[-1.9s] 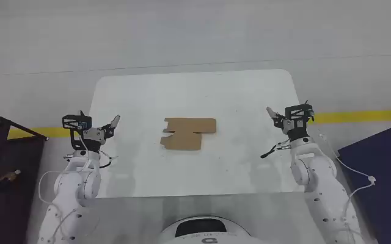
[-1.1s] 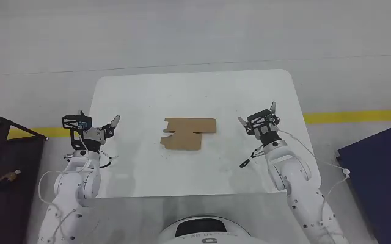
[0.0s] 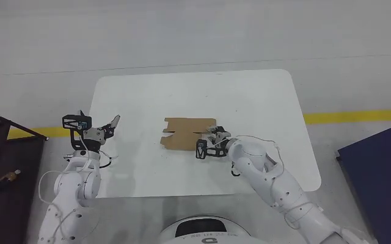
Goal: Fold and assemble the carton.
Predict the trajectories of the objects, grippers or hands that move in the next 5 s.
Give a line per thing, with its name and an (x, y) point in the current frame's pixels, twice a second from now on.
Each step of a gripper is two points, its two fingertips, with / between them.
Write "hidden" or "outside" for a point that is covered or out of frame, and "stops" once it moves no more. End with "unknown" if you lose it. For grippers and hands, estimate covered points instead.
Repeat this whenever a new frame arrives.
brown cardboard carton: (186, 132) (186, 132) (187, 113) (188, 112) (192, 96) (217, 95) (238, 70) (232, 74) (225, 78) (219, 82) (208, 95)
left gripper: (119, 115)/(81, 110) (119, 115)/(81, 110) (119, 115)/(81, 110) (119, 115)/(81, 110) (119, 115)/(81, 110) (119, 115)/(81, 110) (119, 115)/(81, 110) (122, 114)/(85, 109) (125, 113)/(88, 108) (128, 112)/(91, 107) (153, 116)/(133, 104)
right gripper: (207, 128)/(204, 137) (205, 125)/(202, 131) (211, 115)/(210, 117) (212, 114)/(211, 116) (213, 107)/(216, 105) (207, 124)/(211, 122) (224, 104)/(227, 102) (219, 109)/(222, 107) (213, 113)/(216, 111) (208, 118)/(211, 115) (205, 129)/(207, 127)

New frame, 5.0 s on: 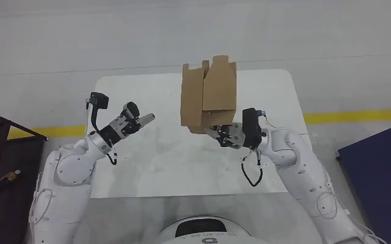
brown cardboard carton: (208, 95) (199, 101) (192, 108) (189, 110) (177, 98) (159, 78) (145, 55) (180, 54) (183, 63) (177, 75) (172, 87)
left gripper: (153, 116)/(133, 104) (140, 97)/(151, 106) (156, 96)/(165, 108) (169, 102)/(169, 107) (159, 92)/(158, 94) (141, 75)/(139, 75) (135, 71)/(133, 70) (177, 77)/(178, 78) (176, 80)/(177, 80) (165, 82)/(165, 81) (155, 84)/(152, 82)
right gripper: (205, 129)/(207, 127) (198, 135)/(200, 133) (193, 142)/(195, 140) (190, 144)/(192, 141) (210, 139)/(215, 121) (225, 136)/(233, 106) stops

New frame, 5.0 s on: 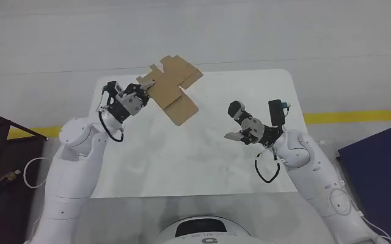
brown cardboard carton: (172, 87) (167, 90) (170, 88) (171, 88) (171, 87) (173, 86) (185, 86) (186, 95) (182, 108) (180, 117) (180, 118)
left gripper: (155, 84)/(152, 82) (149, 85)/(149, 87) (155, 85)/(155, 86) (156, 84)/(155, 86) (156, 84)/(155, 85) (150, 82)/(152, 87) (124, 75)/(138, 92) (124, 81)/(139, 99) (138, 95)/(147, 107) (152, 109)/(154, 113) (157, 114)/(157, 116)
right gripper: (225, 136)/(233, 106) (225, 136)/(233, 106) (208, 114)/(213, 98) (194, 103)/(198, 98) (191, 95)/(194, 94) (194, 92)/(195, 93) (204, 92)/(205, 94) (205, 99)/(206, 100) (201, 109)/(202, 110) (198, 115)/(200, 116) (198, 117)/(199, 118)

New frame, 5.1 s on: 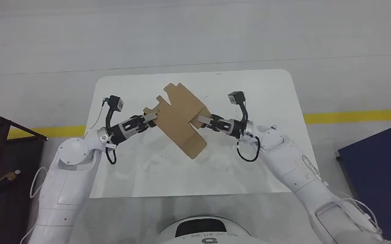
brown cardboard carton: (180, 118) (176, 118) (172, 118) (174, 113) (173, 105) (175, 106) (173, 110) (175, 107) (178, 109) stops
left gripper: (157, 115)/(157, 117) (154, 113)/(155, 115) (155, 111)/(155, 113) (153, 108)/(153, 110) (151, 101)/(151, 103) (153, 103)/(153, 105) (154, 106)/(154, 108) (156, 104)/(156, 106) (158, 105)/(158, 107) (159, 104)/(159, 106) (158, 102)/(158, 102)
right gripper: (198, 118)/(199, 119) (193, 120)/(195, 120) (186, 124)/(189, 123) (198, 109)/(203, 102) (221, 107)/(203, 113) (203, 110)/(192, 118) (210, 99)/(189, 110) (203, 104)/(192, 110) (197, 109)/(192, 117) (194, 103)/(192, 109) (190, 107)/(190, 111)

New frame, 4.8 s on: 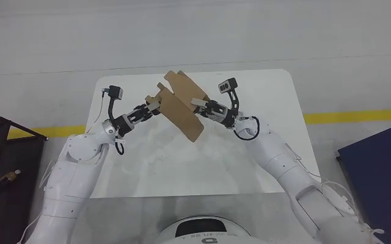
brown cardboard carton: (181, 104) (178, 113) (181, 111) (182, 110) (190, 105) (199, 98) (206, 97) (211, 102) (209, 106) (204, 106) (200, 107)
left gripper: (159, 104)/(159, 106) (157, 100)/(155, 98) (138, 83)/(144, 95) (125, 76)/(135, 92) (121, 74)/(131, 90) (121, 74)/(131, 90) (121, 74)/(131, 90) (138, 79)/(144, 93) (172, 91)/(168, 98) (174, 92)/(168, 97) (176, 92)/(169, 95)
right gripper: (192, 101)/(192, 106) (186, 115)/(188, 120) (190, 112)/(191, 116) (191, 110)/(192, 115) (205, 102)/(204, 106) (218, 92)/(215, 95) (225, 92)/(221, 96) (227, 96)/(224, 100) (224, 98)/(221, 102) (220, 99)/(217, 104) (216, 101)/(213, 105)

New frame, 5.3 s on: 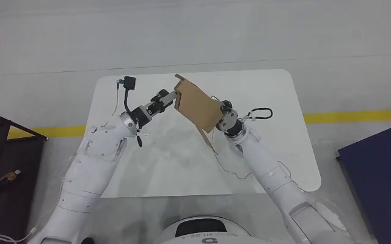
brown cardboard carton: (197, 107) (197, 109) (196, 110) (198, 106) (200, 105) (206, 102) (213, 94) (197, 106) stops
left gripper: (177, 93)/(169, 95) (178, 98)/(169, 95) (178, 99)/(168, 94) (173, 88)/(159, 89) (164, 86)/(154, 91) (177, 88)/(165, 91) (180, 88)/(167, 90) (179, 93)/(170, 91) (180, 96)/(168, 93) (174, 87)/(162, 85) (168, 77)/(156, 78)
right gripper: (213, 101)/(210, 106) (212, 102)/(209, 106) (212, 102)/(209, 106) (214, 99)/(211, 104) (217, 99)/(214, 103) (226, 97)/(222, 101) (227, 93)/(224, 97) (216, 100)/(212, 104) stops

